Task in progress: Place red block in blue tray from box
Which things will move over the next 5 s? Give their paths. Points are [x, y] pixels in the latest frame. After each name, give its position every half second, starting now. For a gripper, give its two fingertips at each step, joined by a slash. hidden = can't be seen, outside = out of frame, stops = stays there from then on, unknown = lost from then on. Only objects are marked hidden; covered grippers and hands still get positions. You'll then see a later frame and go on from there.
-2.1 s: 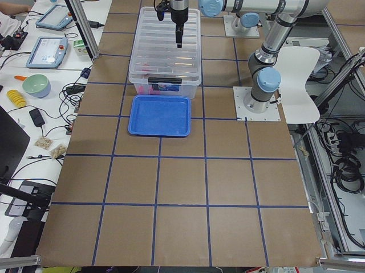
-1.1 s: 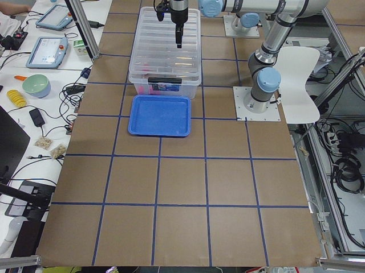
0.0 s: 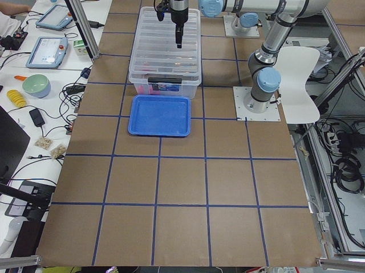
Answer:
clear plastic box lid: [167, 41] [167, 35] [168, 28] [169, 23] [169, 18] [170, 14] stops
robot's left gripper: [180, 49]/[181, 37] [180, 49]/[181, 37] [180, 49]/[181, 37] [180, 51]/[182, 39] [178, 53]/[179, 41] [172, 59]/[173, 47] [167, 66]/[168, 55] [166, 75]/[167, 65] [167, 80]/[167, 71] [168, 85]/[168, 76] [169, 88]/[169, 80]
robot's right gripper: [171, 13]/[171, 6] [170, 11]/[170, 4] [170, 6]/outside [170, 2]/outside outside outside outside outside outside outside outside

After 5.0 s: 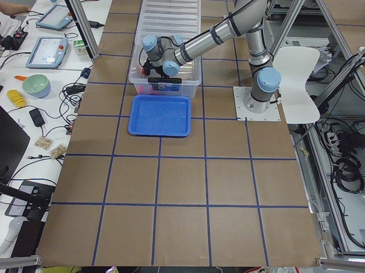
red block: hidden hidden [162, 73] [160, 65] [159, 57] [157, 82] [156, 98] [155, 108] [155, 112] [156, 116] [156, 116]
clear plastic box lid: [170, 14] [170, 14] [170, 14] [170, 14] [170, 14] [170, 14] [170, 14] [170, 14] [169, 18] [169, 22] [168, 31]
robot's left gripper: [169, 88]/[169, 79] [166, 84]/[166, 80] [163, 73]/[163, 69] [163, 58]/[162, 54] [161, 69]/[161, 64] [159, 91]/[159, 86] [157, 105]/[157, 100] [157, 112]/[157, 107] [157, 117]/[157, 112] [158, 120]/[158, 114] [156, 117]/[157, 104]
robot's right gripper: outside outside outside outside outside outside outside outside outside [173, 0]/outside [170, 6]/outside

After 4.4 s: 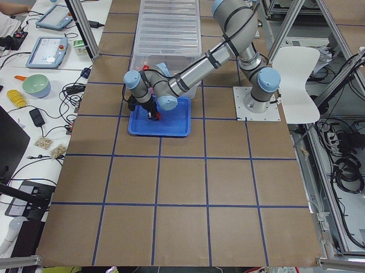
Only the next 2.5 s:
clear plastic box lid: [169, 21] [168, 30] [167, 39] stops
robot's left gripper: [158, 120]/[158, 115] [156, 118]/[157, 106] [155, 101]/[156, 88] [161, 71]/[164, 58] [175, 50]/[176, 39] [181, 49]/[182, 38]
robot's right gripper: outside [170, 5]/outside [169, 10]/[170, 3] [168, 10]/[169, 3] outside outside

